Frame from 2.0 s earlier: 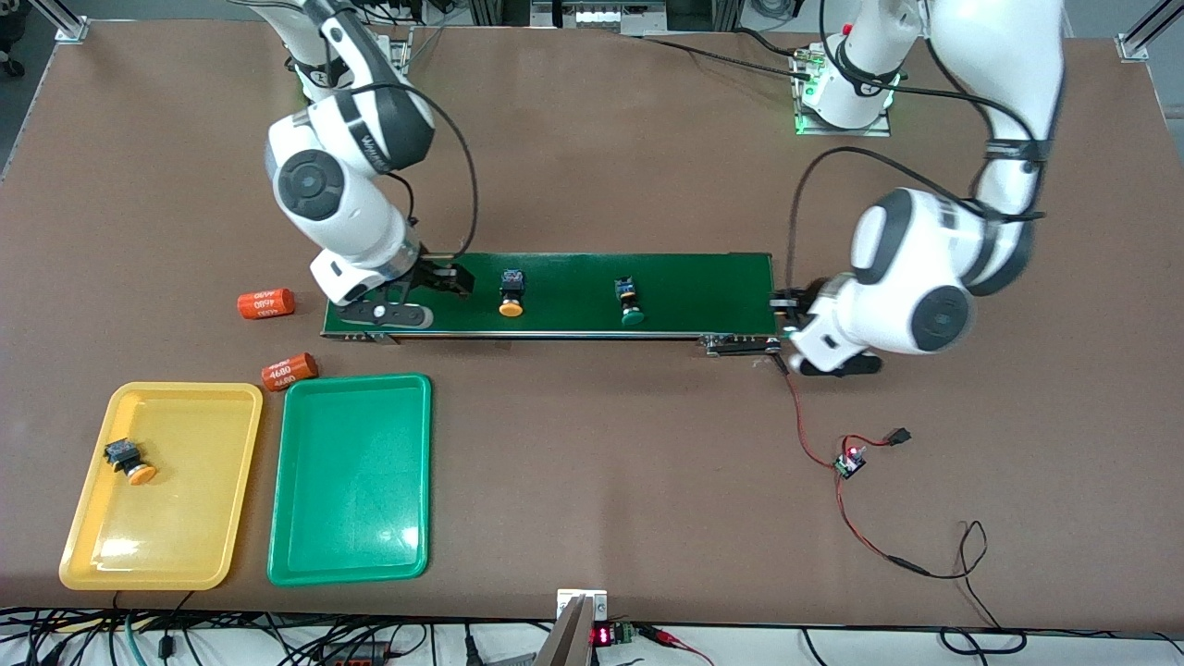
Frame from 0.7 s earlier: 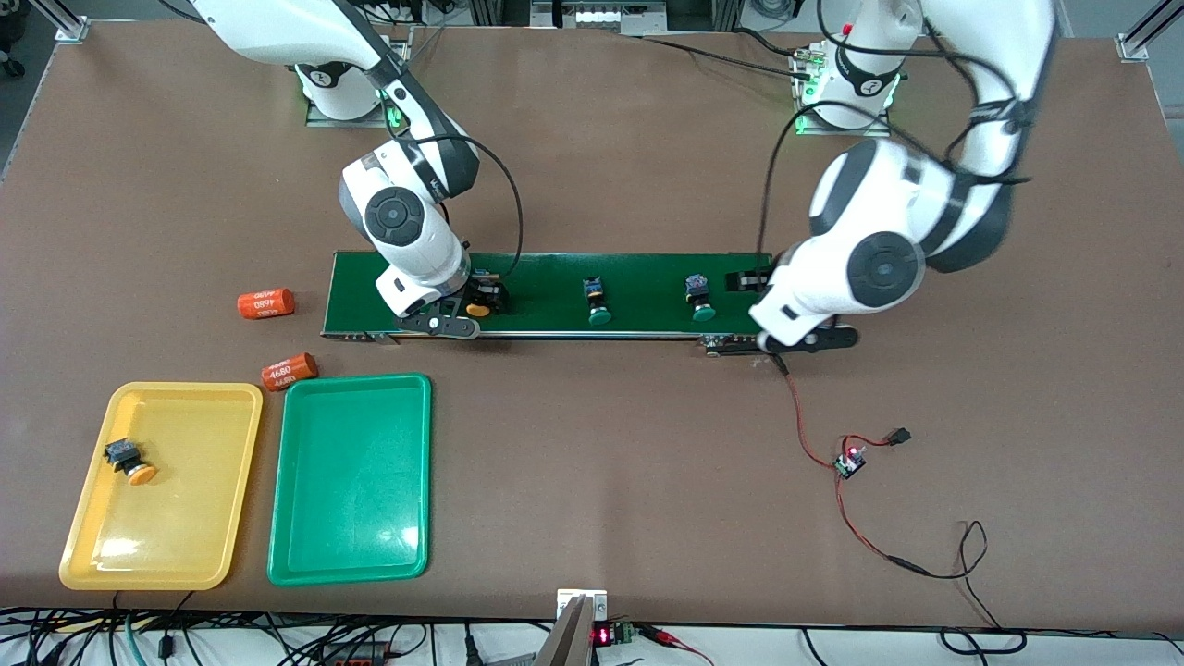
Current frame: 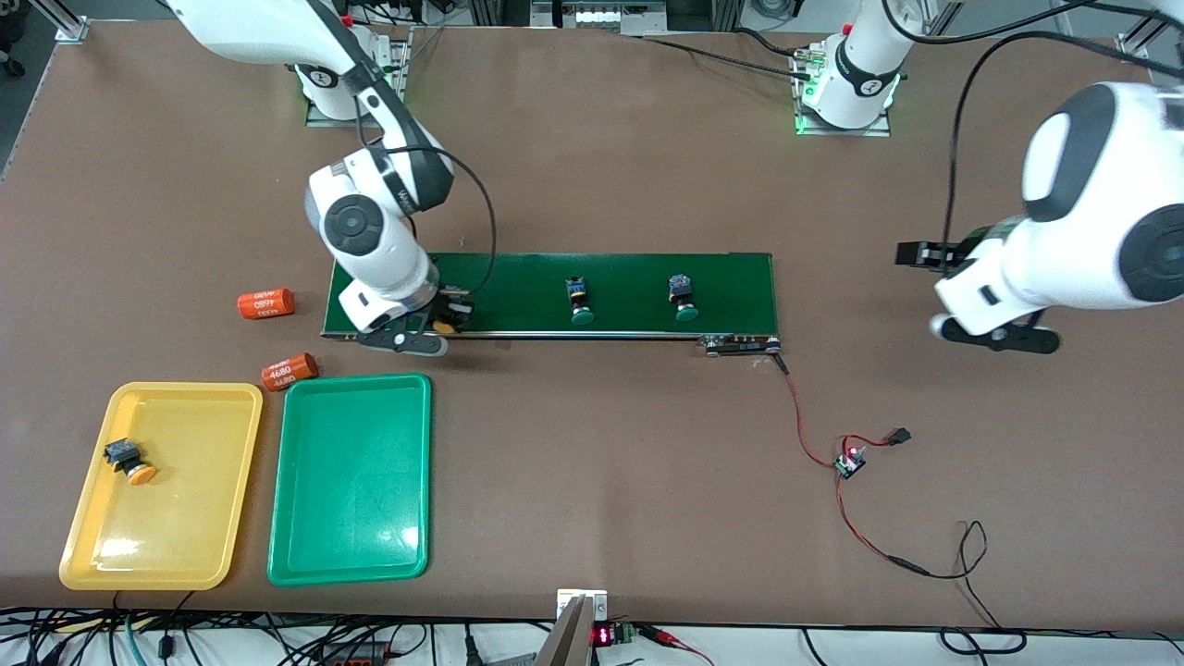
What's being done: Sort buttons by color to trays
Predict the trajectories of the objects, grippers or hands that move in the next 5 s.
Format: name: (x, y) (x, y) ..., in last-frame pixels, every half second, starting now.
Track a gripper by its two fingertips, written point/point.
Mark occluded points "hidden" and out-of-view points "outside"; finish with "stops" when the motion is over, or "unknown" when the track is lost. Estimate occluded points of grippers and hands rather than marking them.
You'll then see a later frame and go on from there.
orange push button: (450, 314) (345, 362) (263, 387) (205, 401) (189, 415) stops
green push button: (579, 302) (565, 302) (553, 302) (540, 302) (528, 302) (516, 302) (503, 302) (489, 302) (477, 302) (465, 301) (455, 298)
green push button: (683, 298) (669, 298) (656, 298) (644, 298) (632, 298) (619, 298) (607, 298) (595, 298) (582, 298) (569, 298) (557, 298)
robot's left gripper: (908, 257)/(975, 265) (977, 251)/(1047, 256) (982, 234)/(1055, 239) (1000, 235)/(1076, 238) (1001, 230)/(1077, 234) (995, 225)/(1071, 230) stops
robot's right gripper: (435, 327)/(456, 329) (335, 379)/(358, 378) (258, 404)/(282, 398) (197, 416)/(220, 408) (183, 435)/(206, 427) (178, 440)/(214, 428) (195, 420)/(248, 408) (291, 327)/(343, 325) (363, 292)/(415, 293) (406, 285)/(456, 284) (425, 291)/(473, 289)

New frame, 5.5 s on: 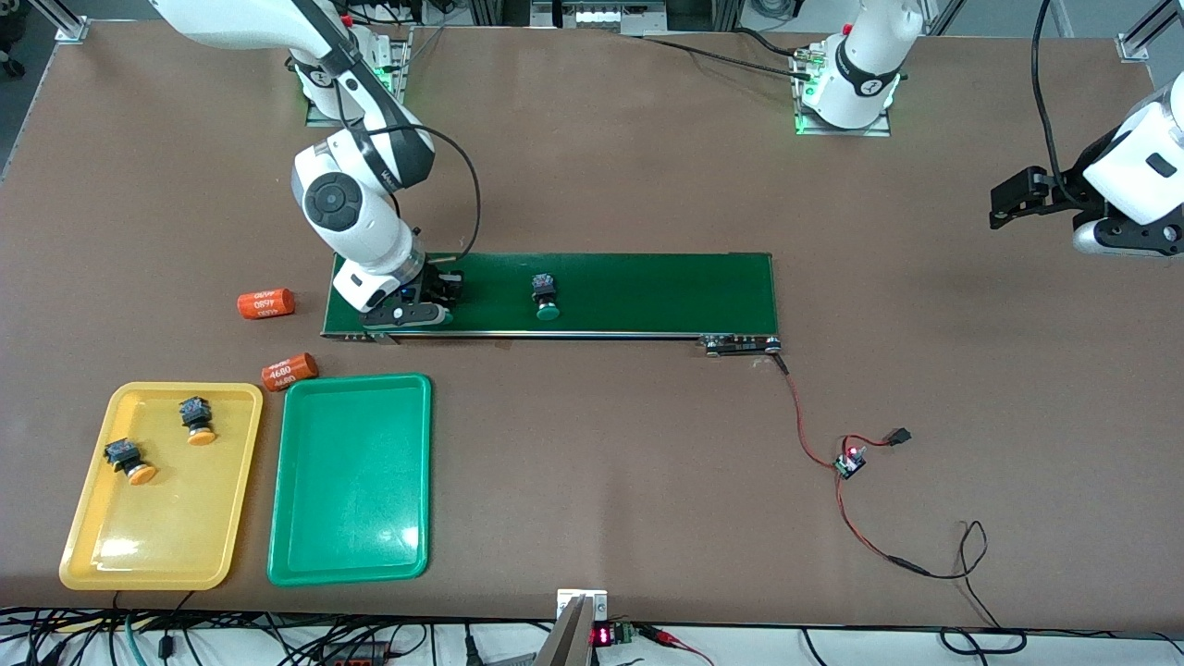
green push button: (444, 296) (404, 329) (351, 397) (351, 442) (374, 448) stops
green push button: (546, 298) (532, 298) (519, 298) (507, 298) (495, 298) (484, 298) (473, 298) (462, 296) (452, 292) (436, 297) (417, 308)
robot's right gripper: (430, 304)/(451, 303) (403, 329)/(422, 328) (335, 409)/(354, 405) (335, 446)/(353, 442) (312, 454)/(359, 444) (348, 380)/(399, 375) (373, 321)/(424, 320) (394, 301)/(446, 298) (409, 295)/(460, 291) (418, 296)/(465, 292) (415, 305)/(436, 304)

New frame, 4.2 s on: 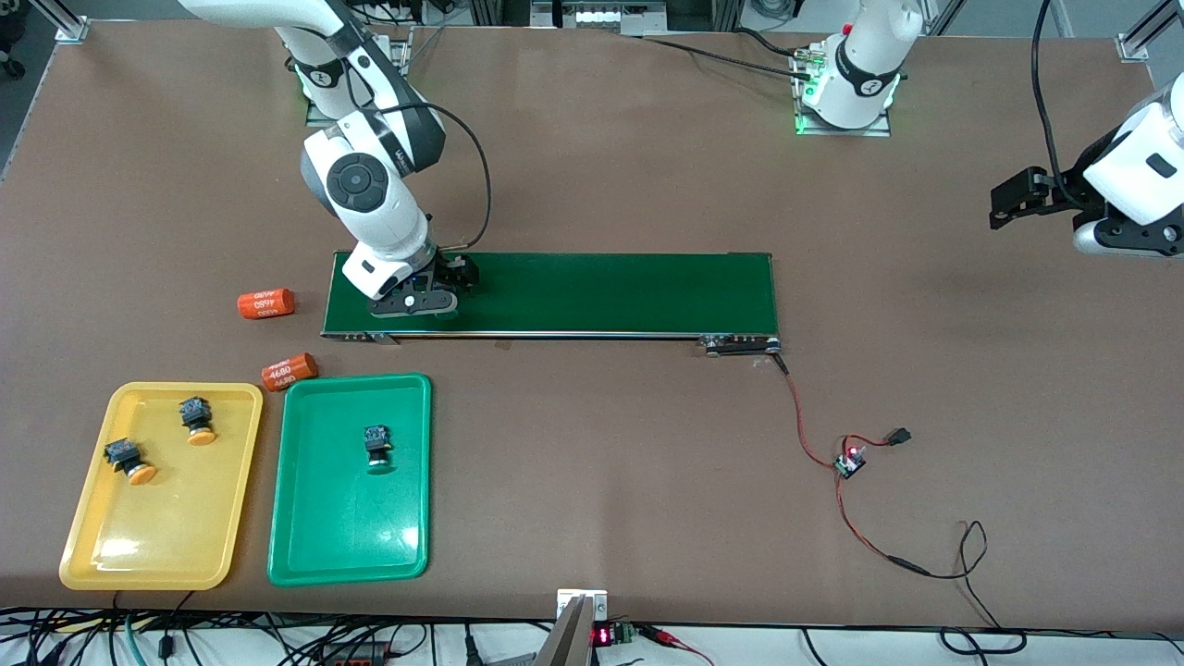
green push button: (448, 290) (428, 301) (409, 312) (380, 338) (340, 383) (308, 421) (314, 429) stops
robot's right gripper: (414, 294)/(464, 290) (415, 300)/(455, 296) (406, 313)/(427, 312) (358, 356)/(383, 353) (291, 420)/(314, 415) (292, 436)/(315, 431) (288, 442)/(322, 435) (250, 434)/(307, 423) (184, 327)/(252, 320) (92, 232)/(171, 229) (85, 200)/(164, 196)

